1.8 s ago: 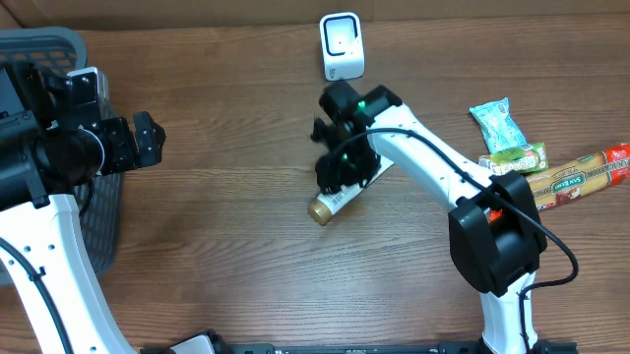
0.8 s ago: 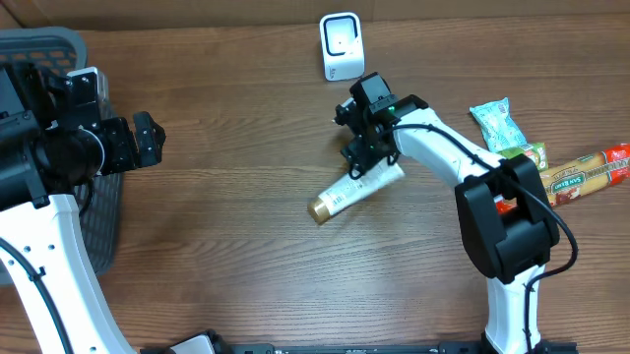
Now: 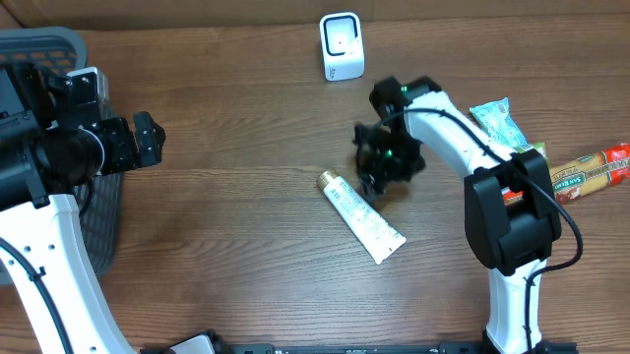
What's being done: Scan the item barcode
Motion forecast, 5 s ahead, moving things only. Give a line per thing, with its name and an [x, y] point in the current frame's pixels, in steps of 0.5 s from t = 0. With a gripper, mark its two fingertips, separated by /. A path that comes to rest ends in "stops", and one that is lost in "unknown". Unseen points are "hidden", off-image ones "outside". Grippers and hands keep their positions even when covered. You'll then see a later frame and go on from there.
white tube with gold cap: [362, 216] [362, 216] [365, 215] [366, 210] [366, 208] [366, 208] [366, 208] [367, 207] [375, 195] [377, 191] [383, 190]
robot's right gripper: [366, 194]/[392, 179] [336, 213]/[364, 184] [340, 210]/[366, 183] [358, 175]/[390, 160] [359, 159]/[397, 149] [371, 174]/[413, 169] [370, 211]/[402, 209] [377, 211]/[410, 206] [379, 196]/[414, 187] [368, 208]/[399, 203] [377, 203]/[393, 201]

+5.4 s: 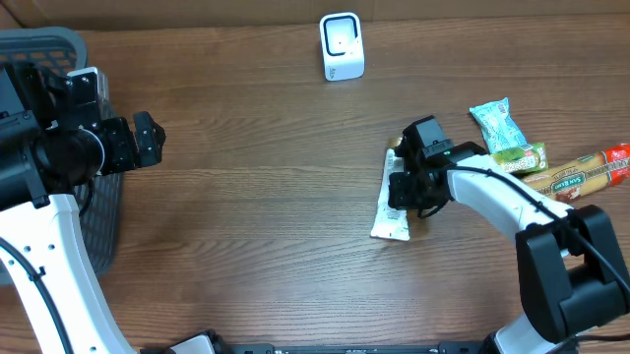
white tube with gold cap: [394, 190] [392, 189] [386, 175] [378, 158] [384, 112] [402, 38] [385, 23] [379, 18] [379, 20] [379, 23] [405, 34]
robot's right gripper: [392, 202]/[401, 202] [391, 204]/[392, 204] [378, 196]/[379, 196] [366, 170]/[366, 170] [382, 161]/[382, 161] [402, 46]/[403, 46] [395, 29]/[395, 29] [391, 38]/[392, 37] [391, 40]/[391, 39] [393, 42]/[393, 41] [407, 62]/[408, 62]

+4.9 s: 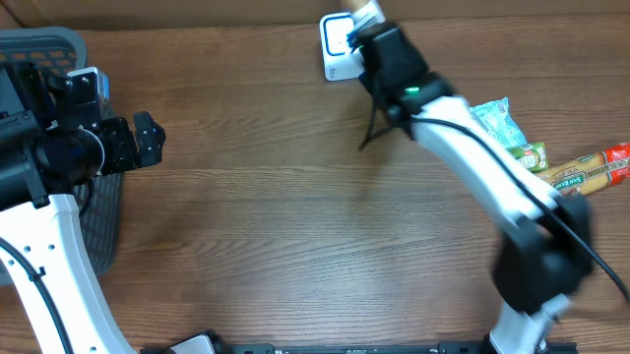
white tube with gold cap: [379, 25] [492, 111] [536, 165] [541, 174] stops
robot's right gripper: [395, 59]/[396, 59] [510, 122]/[511, 123] [521, 162]/[539, 185] [492, 138]/[530, 169] [485, 164]/[536, 181] [487, 229]/[542, 244] [486, 229]/[541, 244] [495, 242]/[553, 255] [528, 175]/[596, 183] [528, 158]/[593, 163] [513, 174]/[574, 172]

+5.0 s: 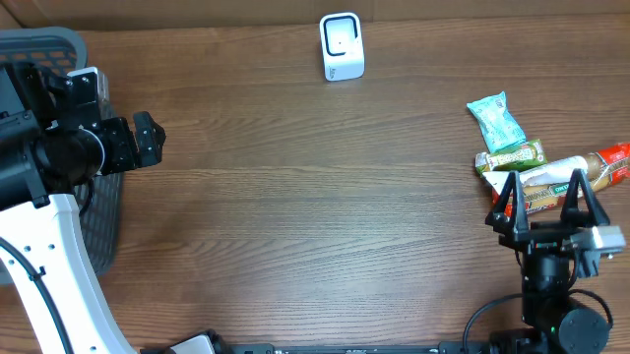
robot's left gripper: [101, 149]/[160, 136] [101, 149]/[160, 136] [101, 149]/[160, 136] [101, 149]/[160, 136] [101, 149]/[160, 136] [101, 149]/[160, 136] [101, 149]/[160, 136] [124, 141]/[183, 134] [129, 154]/[197, 157] [130, 226]/[197, 224] [106, 222]/[179, 218]
robot's right gripper: [513, 174]/[574, 172] [497, 188]/[554, 186] [489, 189]/[544, 187] [482, 195]/[534, 199] stops

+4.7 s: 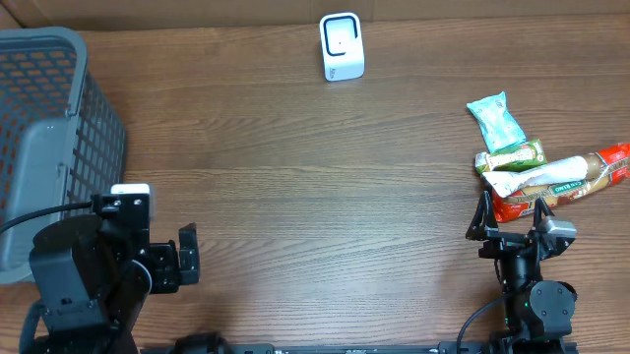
robot's left gripper: [120, 232]/[189, 229] [91, 206]/[169, 201] [86, 175]/[163, 166] [125, 194]/[194, 188] [131, 195]/[199, 187] [148, 195]/[212, 192] [167, 198]/[224, 198] [177, 207]/[231, 208] stops

